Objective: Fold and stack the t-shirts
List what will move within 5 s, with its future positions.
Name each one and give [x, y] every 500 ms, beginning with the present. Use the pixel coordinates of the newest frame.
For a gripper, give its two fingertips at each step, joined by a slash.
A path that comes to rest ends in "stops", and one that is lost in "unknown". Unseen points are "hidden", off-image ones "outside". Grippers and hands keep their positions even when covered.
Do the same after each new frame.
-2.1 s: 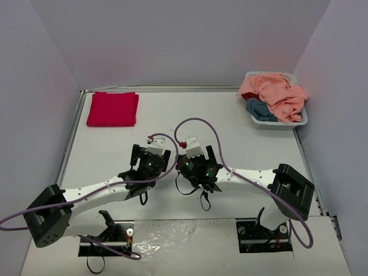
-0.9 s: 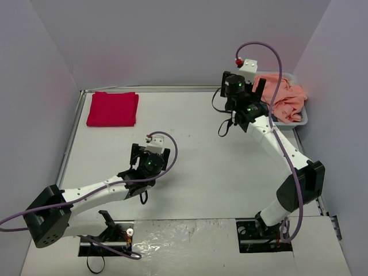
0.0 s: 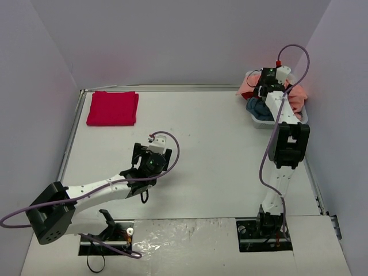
salmon pink t-shirt: [276, 95] [276, 95] [275, 95] [270, 94] [269, 93] [269, 93] [269, 93] [267, 94] [252, 95] [218, 103] [203, 125]
white laundry basket: [277, 101] [277, 101] [276, 100] [269, 99] stops
teal t-shirt: [270, 111] [270, 111] [270, 111] [261, 108] [260, 108] [260, 108] [260, 108] [261, 108] stops
robot's left gripper: [140, 152]/[160, 155] [141, 152]/[160, 155] [141, 152]/[160, 155] [141, 152]/[160, 155] [141, 152]/[160, 155] [141, 152]/[160, 155] [141, 152]/[160, 155] [141, 152]/[160, 155] [140, 151]/[160, 154] [131, 151]/[152, 150] [120, 153]/[141, 149]
robot's right gripper: [263, 93]/[279, 101] [267, 106]/[267, 106] [267, 104]/[267, 104] [263, 94]/[265, 95] [263, 92]/[264, 93] [262, 92]/[266, 93] [263, 95]/[263, 95] [256, 95]/[256, 95] [245, 75]/[245, 75] [223, 72]/[223, 72] [173, 118]/[173, 118]

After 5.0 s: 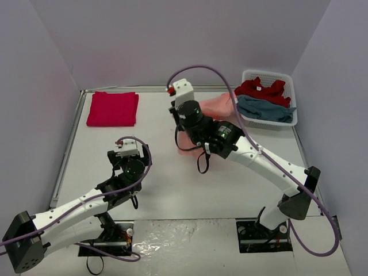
salmon pink t-shirt: [205, 122] [166, 165] [163, 168] stops
robot's right gripper: [178, 111]/[178, 111] [172, 141]/[188, 133] [204, 125]/[218, 122] [219, 116]/[233, 115] [226, 119]/[240, 119] [231, 120]/[244, 121] [231, 122]/[244, 123] [193, 134]/[206, 130] [185, 141]/[196, 137] [174, 139]/[185, 135] [176, 136]/[176, 136]

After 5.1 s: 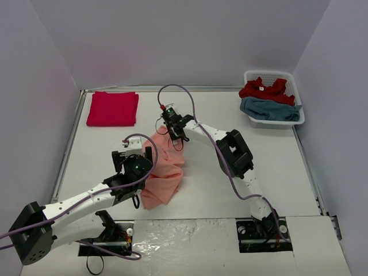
salmon pink t-shirt: [162, 168] [162, 168] [162, 168] [162, 168] [162, 168] [165, 166] [178, 147] [184, 145] [190, 146] [195, 147] [194, 147]
robot's left gripper: [121, 156]/[142, 153] [122, 156]/[143, 153] [123, 156]/[143, 153] [123, 157]/[144, 154] [123, 156]/[143, 153] [123, 156]/[143, 153] [123, 156]/[144, 153] [127, 157]/[147, 155] [135, 153]/[155, 152] [162, 152]/[182, 158] [175, 165]/[187, 172]
robot's right gripper: [176, 137]/[176, 137] [190, 138]/[190, 138] [183, 128]/[193, 124] [169, 130]/[178, 127] [170, 138]/[172, 137] [179, 135]/[179, 135] [190, 110]/[190, 110] [199, 112]/[199, 112] [210, 106]/[210, 106] [212, 114]/[212, 114] [214, 114]/[214, 114]

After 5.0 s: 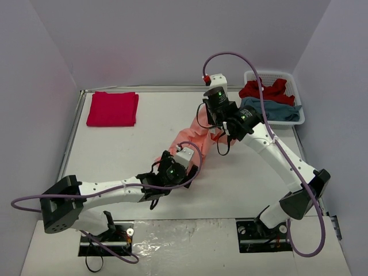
salmon pink t-shirt: [194, 147] [195, 147] [185, 138] [188, 140] [189, 142] [188, 151] [192, 159] [203, 170] [206, 172] stops
robot's left gripper: [172, 163]/[189, 171] [172, 163]/[172, 163] [139, 139]/[139, 139] [134, 144]/[134, 144] [135, 146]/[135, 146] [138, 146]/[139, 146] [156, 160]/[156, 160] [181, 175]/[191, 187] [173, 165]/[190, 179] [158, 163]/[176, 171] [165, 172]/[180, 180]
robot's right gripper: [213, 113]/[213, 113] [219, 114]/[219, 114] [225, 111]/[225, 111] [230, 111]/[230, 111] [227, 114]/[227, 114] [223, 117]/[223, 117] [224, 117]/[224, 117] [227, 116]/[227, 116] [226, 117]/[226, 117] [226, 119]/[226, 119] [226, 121]/[226, 121]

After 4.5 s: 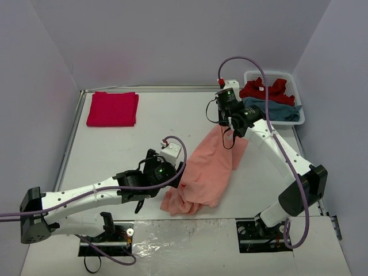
salmon pink t-shirt: [206, 172] [206, 172] [206, 172] [204, 172] [200, 171] [195, 170] [189, 168] [186, 169] stops
robot's left gripper: [158, 163]/[177, 171] [164, 172]/[180, 179] [176, 180]/[179, 182] [174, 177]/[174, 177] [154, 144]/[154, 144] [146, 146]/[146, 146] [161, 170]/[172, 179] [134, 165]/[146, 166] [130, 171]/[140, 169] [126, 176]/[135, 173] [128, 178]/[135, 174]
robot's right gripper: [226, 118]/[226, 118] [226, 121]/[226, 121] [226, 122]/[226, 122] [226, 123]/[226, 123] [225, 115]/[225, 115] [226, 111]/[226, 111] [224, 112]/[224, 112] [224, 114]/[224, 114] [223, 119]/[223, 119] stops

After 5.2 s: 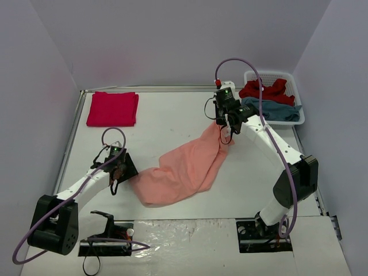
salmon pink t-shirt: [185, 170] [185, 170] [180, 159] [176, 146] [177, 139] [183, 145] [183, 149] [178, 145] [177, 168] stops
robot's left gripper: [129, 177]/[135, 173] [132, 174]/[132, 174] [129, 147]/[129, 147] [121, 126]/[121, 126] [107, 129]/[107, 129] [93, 130]/[93, 130] [103, 130]/[103, 130] [95, 138]/[95, 137] [96, 150]/[108, 145] [103, 155]/[115, 151] [103, 156]/[115, 151]
robot's right gripper: [222, 119]/[222, 119] [221, 119]/[221, 119] [221, 117]/[221, 117] [225, 96]/[225, 96] [245, 96]/[245, 96] [266, 103]/[266, 103] [251, 101]/[251, 101] [256, 115]/[261, 116] [246, 122]/[257, 124] [223, 135]/[233, 136] [212, 137]/[219, 137]

